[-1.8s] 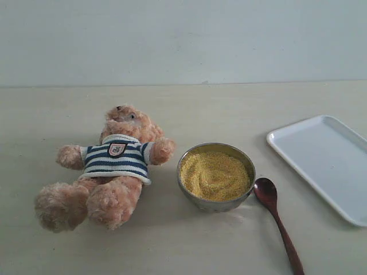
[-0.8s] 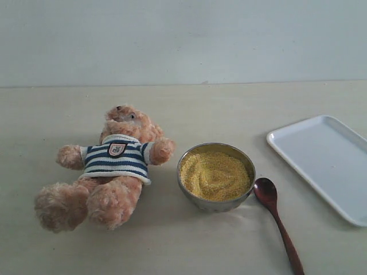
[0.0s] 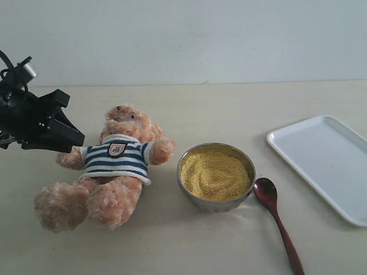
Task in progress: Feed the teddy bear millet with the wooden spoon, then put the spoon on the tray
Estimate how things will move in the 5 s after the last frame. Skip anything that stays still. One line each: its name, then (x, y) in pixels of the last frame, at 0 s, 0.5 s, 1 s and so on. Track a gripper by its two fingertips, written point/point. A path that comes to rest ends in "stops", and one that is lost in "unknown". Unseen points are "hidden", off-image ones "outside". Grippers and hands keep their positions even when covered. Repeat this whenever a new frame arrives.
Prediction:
teddy bear in striped sweater: (108, 171) (108, 171) (112, 169) (116, 167) (120, 164) (97, 158) (84, 172) (84, 184) stops
robot's left gripper: (79, 149)/(92, 141) (75, 178)/(106, 161) (85, 171)/(113, 155) (113, 171)/(131, 152) (131, 170)/(136, 161) (101, 144)/(107, 136) (88, 173)/(97, 167) stops
robot's right gripper: outside outside outside outside outside outside outside outside (360, 74)/(362, 74) (315, 192)/(323, 189) (289, 225)/(325, 213)

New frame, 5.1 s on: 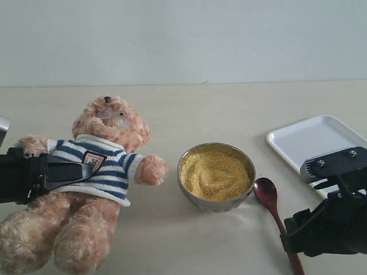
teddy bear in striped sweater: (84, 184) (84, 185) (84, 186) (84, 186) (84, 187) (84, 189) (83, 190) (83, 191) stops
dark wooden spoon: (278, 221) (278, 221) (278, 221) (277, 225) (279, 225) (286, 220) (283, 185) (280, 149) (280, 142) (260, 152) (240, 161)
robot's left gripper: (88, 174)/(97, 169) (88, 174)/(97, 169) (88, 174)/(97, 170) (88, 175)/(97, 170) (88, 176)/(97, 172) (89, 177)/(97, 173) (89, 177)/(97, 173) (89, 180)/(97, 176) (84, 181)/(94, 177) stops
robot's right gripper: (285, 227)/(320, 215) (254, 240)/(286, 224) (259, 258)/(291, 243) (284, 257)/(293, 253) (286, 256)/(296, 253) (287, 258)/(297, 257) (285, 248)/(296, 246) (293, 154)/(302, 153) (311, 152)/(318, 147) (263, 172)/(269, 164) (238, 170)/(246, 164)

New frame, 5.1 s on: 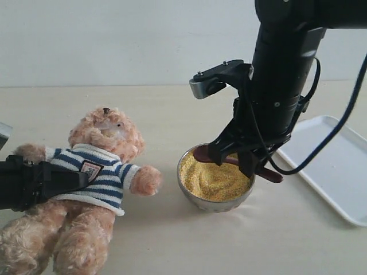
teddy bear in striped sweater: (80, 192) (80, 192) (80, 192) (80, 192) (80, 192) (80, 192) (80, 192) (82, 192) (86, 192) (92, 205) (94, 206)
dark wooden spoon: (236, 163) (244, 163) (253, 163) (253, 166) (246, 169) (244, 166) (243, 163) (245, 159) (249, 154) (204, 124) (166, 139)
robot's left gripper: (83, 182)/(93, 178) (83, 182)/(93, 178) (83, 182)/(93, 178) (83, 182)/(93, 178) (83, 182)/(93, 178) (83, 182)/(93, 178) (83, 182)/(93, 178) (85, 183)/(94, 179) (91, 179)/(99, 176) (100, 202)/(107, 198) (105, 205)/(110, 200)
robot's right gripper: (244, 175)/(252, 169) (254, 208)/(262, 202) (266, 201)/(274, 194) (266, 178)/(271, 170) (253, 188)/(257, 179) (250, 188)/(255, 179) (251, 180)/(256, 171) (255, 171)/(260, 162) (250, 177)/(255, 169) (218, 138)/(225, 131) (177, 154)/(186, 147)

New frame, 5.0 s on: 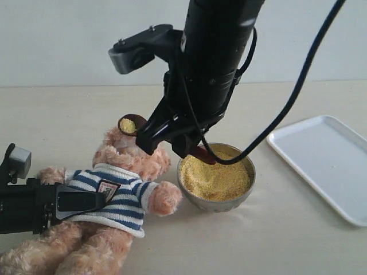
dark wooden spoon: (166, 139) (169, 148) (167, 140) (166, 134) (167, 133) (162, 135) (156, 131) (155, 129) (155, 125) hidden (209, 114)
robot's right gripper: (177, 154)/(186, 147) (181, 161)/(188, 153) (183, 150)/(187, 140) (181, 142)/(184, 131) (187, 142)/(189, 131) (184, 141)/(185, 130) (177, 139)/(177, 127) (176, 137)/(176, 125) (175, 128)/(176, 117) (171, 146)/(172, 134) (237, 111)/(245, 103)

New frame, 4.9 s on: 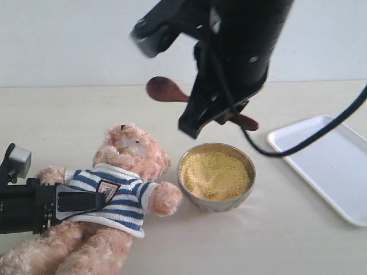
dark wooden spoon: (200, 104) (245, 154) (262, 179) (247, 174) (242, 177) (240, 172) (241, 165) (242, 163) (238, 156) (184, 115) (156, 134)
robot's right gripper: (219, 119)/(227, 110) (281, 163)/(287, 154) (279, 192)/(284, 183) (259, 186)/(263, 177) (249, 193)/(253, 183) (251, 183)/(254, 173) (254, 176)/(257, 166) (256, 173)/(259, 163) (250, 172)/(255, 163) (206, 124)/(213, 115) (164, 143)/(170, 134)

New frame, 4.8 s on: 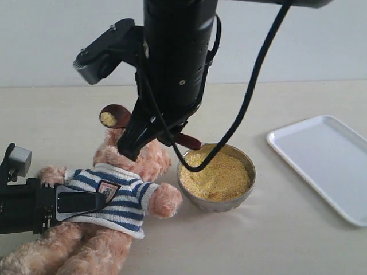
dark wooden spoon: (149, 128) (165, 141) (170, 144) (167, 137) (170, 130) (160, 134) (158, 131) (159, 135) hidden hidden hidden
robot's right gripper: (165, 141)/(172, 132) (179, 157)/(185, 148) (187, 158)/(191, 148) (184, 146)/(187, 136) (190, 138)/(191, 127) (185, 133)/(185, 122) (181, 136)/(182, 125) (176, 141)/(178, 130) (174, 128)/(174, 117) (186, 136)/(187, 124) (185, 136)/(187, 125)

